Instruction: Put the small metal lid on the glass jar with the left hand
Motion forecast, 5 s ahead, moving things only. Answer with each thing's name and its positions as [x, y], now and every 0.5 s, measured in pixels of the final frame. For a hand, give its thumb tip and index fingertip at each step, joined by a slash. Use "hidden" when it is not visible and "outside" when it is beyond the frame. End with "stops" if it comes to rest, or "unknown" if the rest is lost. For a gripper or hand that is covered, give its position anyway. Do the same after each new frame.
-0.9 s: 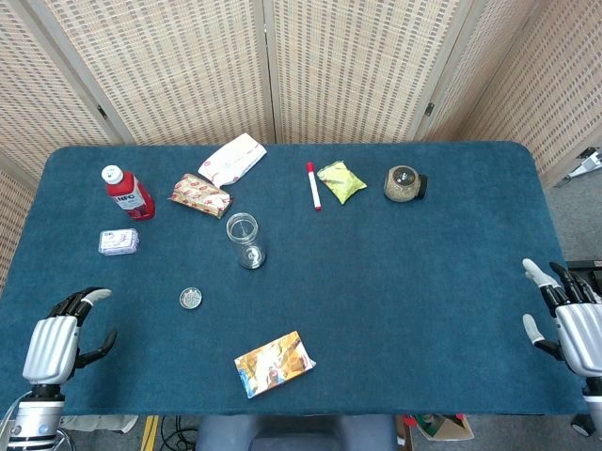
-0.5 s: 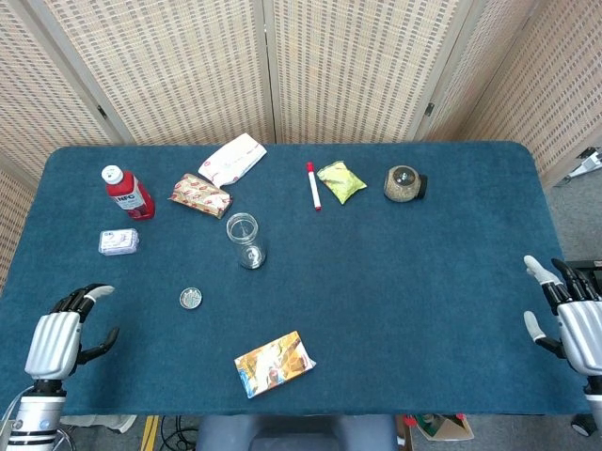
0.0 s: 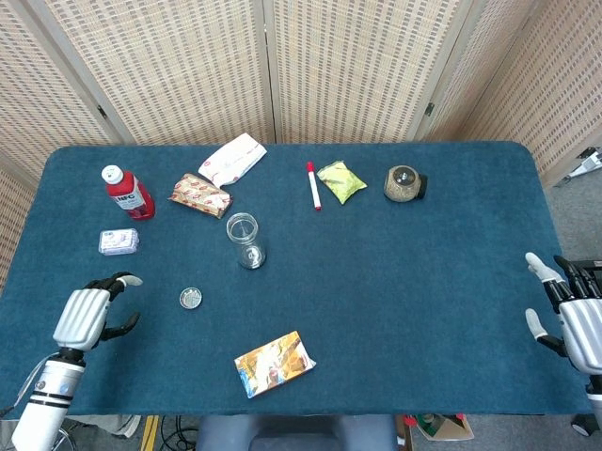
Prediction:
small metal lid: [191, 298] [191, 298] [191, 298] [191, 298] [191, 298] [191, 298] [192, 292] [197, 272] [215, 242] [241, 230] [240, 228]
left robot hand: [138, 315]/[141, 283] [165, 303]/[169, 283] [179, 305]/[184, 288] [187, 305]/[190, 294] [190, 302]/[188, 298] [190, 300]/[186, 298] [191, 293]/[187, 290] [194, 272]/[190, 270] [211, 241]/[208, 238] [238, 228]/[236, 224] [235, 225]/[234, 221]
right robot hand: [529, 310]/[528, 254] [530, 311]/[529, 255] [532, 312]/[531, 256] [538, 314]/[538, 258] [540, 315]/[541, 258] [541, 316]/[543, 259] [540, 315]/[542, 258] [538, 314]/[539, 257] [539, 312]/[540, 255] [544, 309]/[546, 252] [548, 311]/[551, 253]

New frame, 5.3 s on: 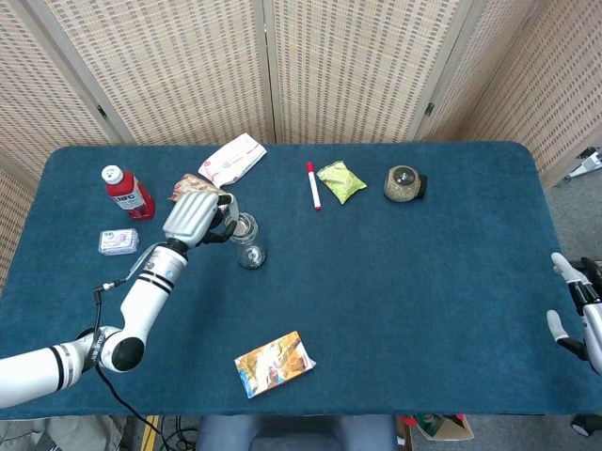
left robot hand: [234, 223]/[232, 220] [234, 223]/[231, 221] [236, 224]/[234, 221] [236, 225]/[240, 211] [231, 233]/[240, 215] [229, 238]/[238, 221] [228, 239]/[236, 222] [227, 241]/[234, 223] [226, 241]/[233, 224] [226, 239]/[234, 220] [226, 236]/[236, 215]

